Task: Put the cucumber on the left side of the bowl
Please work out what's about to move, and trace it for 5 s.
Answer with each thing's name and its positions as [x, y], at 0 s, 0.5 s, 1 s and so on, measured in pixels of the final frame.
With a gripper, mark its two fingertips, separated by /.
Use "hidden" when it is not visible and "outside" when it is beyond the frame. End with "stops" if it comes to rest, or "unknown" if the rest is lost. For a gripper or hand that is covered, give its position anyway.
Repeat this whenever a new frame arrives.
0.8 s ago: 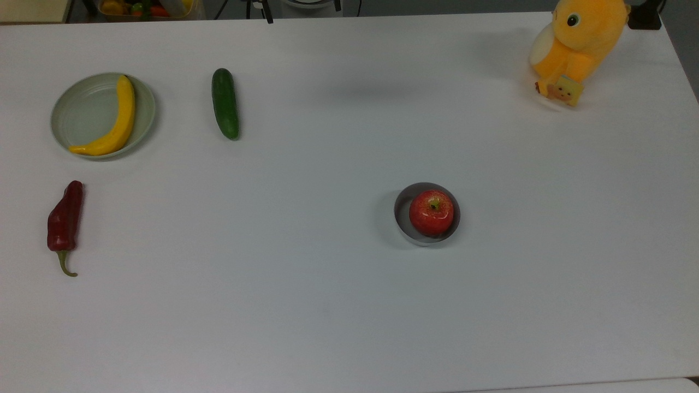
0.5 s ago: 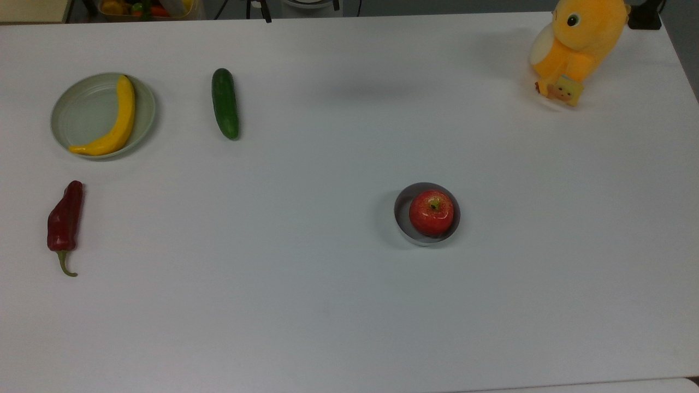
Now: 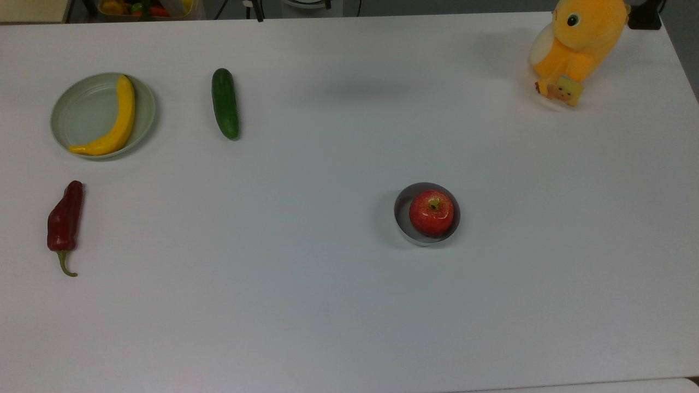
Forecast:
green cucumber: [225, 104] [225, 104] [225, 104] [225, 104] [225, 104] [225, 104] [224, 101] [239, 93] [299, 86] [390, 109] [443, 156]
black two-finger robot gripper: [261, 21]/[329, 9] [225, 45]/[287, 33] [194, 70]/[251, 58] [198, 99]/[250, 88] [205, 111]/[253, 99] [208, 111]/[247, 100] [212, 108]/[239, 101] [228, 98]/[253, 91] [286, 93]/[313, 83] [375, 116]/[402, 103] [430, 164]/[455, 151]

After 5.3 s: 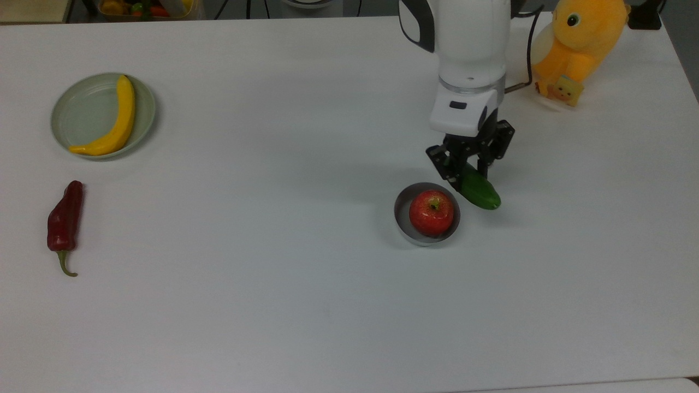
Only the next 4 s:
green cucumber: [471, 182] [479, 199] [475, 208] stops
black two-finger robot gripper: [458, 191]/[483, 179] [466, 207]/[490, 195] [457, 211]/[497, 195] [449, 201]/[503, 186] [433, 155]/[494, 141] [370, 63]/[441, 56] outside outside [262, 14]/[331, 11]

